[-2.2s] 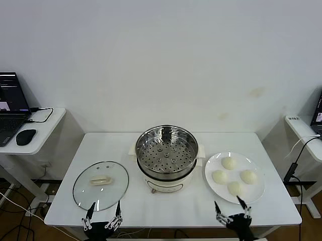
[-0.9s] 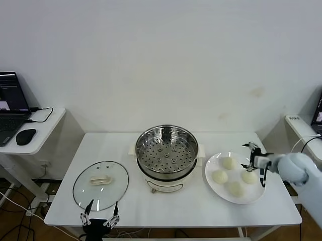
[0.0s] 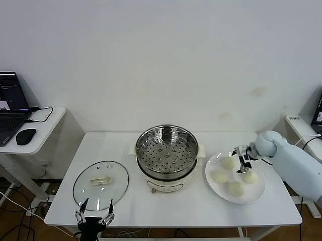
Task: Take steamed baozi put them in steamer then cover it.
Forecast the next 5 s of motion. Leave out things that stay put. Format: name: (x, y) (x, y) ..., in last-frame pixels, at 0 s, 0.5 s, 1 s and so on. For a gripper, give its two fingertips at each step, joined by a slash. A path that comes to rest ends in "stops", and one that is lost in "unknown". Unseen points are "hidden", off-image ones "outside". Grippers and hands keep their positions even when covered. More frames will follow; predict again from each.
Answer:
white baozi: (229, 163) (229, 163) (229, 162) (229, 161) (214, 140) (195, 125) (173, 133) (167, 138) (166, 141) stops
robot's left gripper: (88, 198)/(112, 200) (87, 197)/(111, 199) (86, 197)/(110, 198) (87, 195)/(110, 197) (87, 193)/(111, 195) (85, 191)/(110, 193) (82, 192)/(106, 193) (80, 191)/(105, 192) (80, 190)/(104, 190) (82, 187)/(106, 189) (82, 186)/(106, 188)
robot's right gripper: (233, 156)/(236, 172) (231, 155)/(234, 170) (231, 159)/(234, 170) (231, 153)/(234, 164) (221, 126)/(224, 138) (185, 120)/(191, 132) (165, 130)/(175, 139) (163, 136)/(174, 142) (161, 132)/(176, 141) (192, 121)/(203, 137) (226, 145)/(233, 164)

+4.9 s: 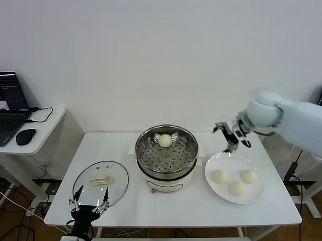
white baozi: (220, 176) (220, 176) (220, 176) (220, 176) (222, 173) (226, 164) (212, 142) (186, 142) (158, 149) (152, 151) (152, 153)
robot's left gripper: (82, 186)/(107, 188) (79, 188)/(104, 189) (77, 190)/(101, 191) (77, 190)/(101, 191) (77, 190)/(101, 191) (78, 188)/(102, 189) (79, 185)/(103, 186) (73, 186)/(99, 187) (71, 185)/(96, 186) (71, 184)/(96, 185) (74, 182)/(99, 184)
robot's right gripper: (222, 140)/(230, 159) (231, 160)/(236, 179) (225, 167)/(230, 185) (222, 169)/(225, 186) (221, 171)/(223, 184) (228, 158)/(230, 171) (210, 131)/(212, 145) (171, 132)/(172, 147) (155, 143)/(155, 157) (154, 140)/(154, 158) (185, 132)/(189, 150)

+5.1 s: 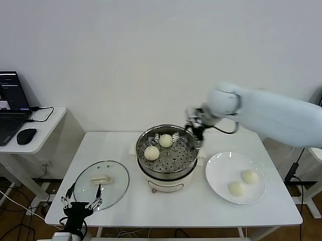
white baozi: (236, 188) (236, 188) (236, 188) (237, 188) (237, 187) (237, 185) (237, 161) (206, 128) (190, 143) (174, 158) (168, 165)
robot's left gripper: (75, 183)/(100, 184) (77, 184)/(101, 186) (74, 187)/(98, 188) (73, 188)/(97, 189) (73, 187)/(97, 188) (73, 187)/(97, 188) (74, 184)/(99, 186) (73, 184)/(98, 186) (68, 185)/(94, 185) stops
robot's right gripper: (196, 134)/(201, 153) (236, 160)/(244, 180) (239, 177)/(247, 196) (239, 181)/(246, 199) (238, 182)/(242, 198) (238, 179)/(241, 192) (238, 151)/(240, 164) (202, 121)/(205, 135) (170, 140)/(178, 152) (164, 158)/(176, 166) (162, 153)/(178, 163)

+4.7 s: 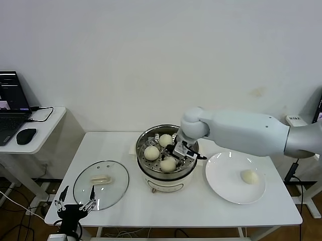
white baozi: (249, 176) (249, 176) (249, 176) (249, 176) (249, 176) (249, 176) (248, 175) (246, 169) (242, 157) (223, 144) (186, 136)
robot's right gripper: (164, 161)/(177, 168) (164, 142)/(179, 154) (204, 131)/(212, 149) (242, 150)/(247, 168) (255, 166)/(258, 183) (251, 169)/(254, 186) (250, 169)/(252, 184) (249, 169)/(251, 182) (251, 160)/(253, 173) (226, 134)/(227, 148) (188, 130)/(189, 144)

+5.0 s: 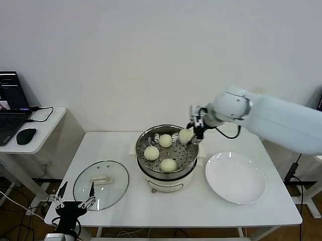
white baozi: (186, 136) (177, 144) (180, 148) (181, 150) stops
robot's left gripper: (67, 182)/(93, 182) (64, 181)/(90, 181) (64, 181)/(90, 181) (64, 181)/(91, 181) (65, 179)/(91, 179) (68, 179)/(94, 180) (68, 179)/(92, 183) (81, 184)/(94, 195) (96, 181)/(101, 193) (98, 169)/(100, 181) (97, 163)/(100, 175)
robot's right gripper: (188, 130)/(189, 144) (179, 138)/(179, 151) (183, 142)/(183, 155) (184, 138)/(183, 156) (184, 125)/(179, 143) (198, 118)/(184, 133) (231, 131)/(211, 138) (275, 169)/(251, 168) (291, 191)/(266, 187) (297, 202)/(271, 197) (297, 204)/(271, 199)

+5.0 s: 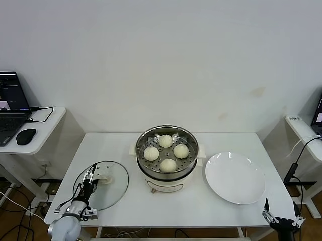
glass lid with cream handle: (101, 186) (101, 186) (97, 183) (85, 173) (96, 154) (120, 151) (144, 149) (163, 148) (165, 148) (167, 149) (168, 149)
robot's left gripper: (97, 163)/(100, 175) (98, 167)/(100, 172) (96, 167)/(96, 168) (83, 156)/(83, 157) (87, 135)/(88, 136) (125, 125)/(126, 126) (150, 125)/(150, 126) (163, 127)/(163, 128) (168, 129)/(168, 130) (167, 130)/(167, 131) (166, 127)/(167, 133)
robot's right gripper: (297, 204)/(271, 199) (296, 205)/(270, 200) (291, 203)/(265, 199) (286, 201)/(260, 198) (277, 200)/(253, 198) (270, 199)/(246, 198) (266, 199)/(242, 199) (264, 200)/(241, 200) (263, 201)/(240, 201) stops

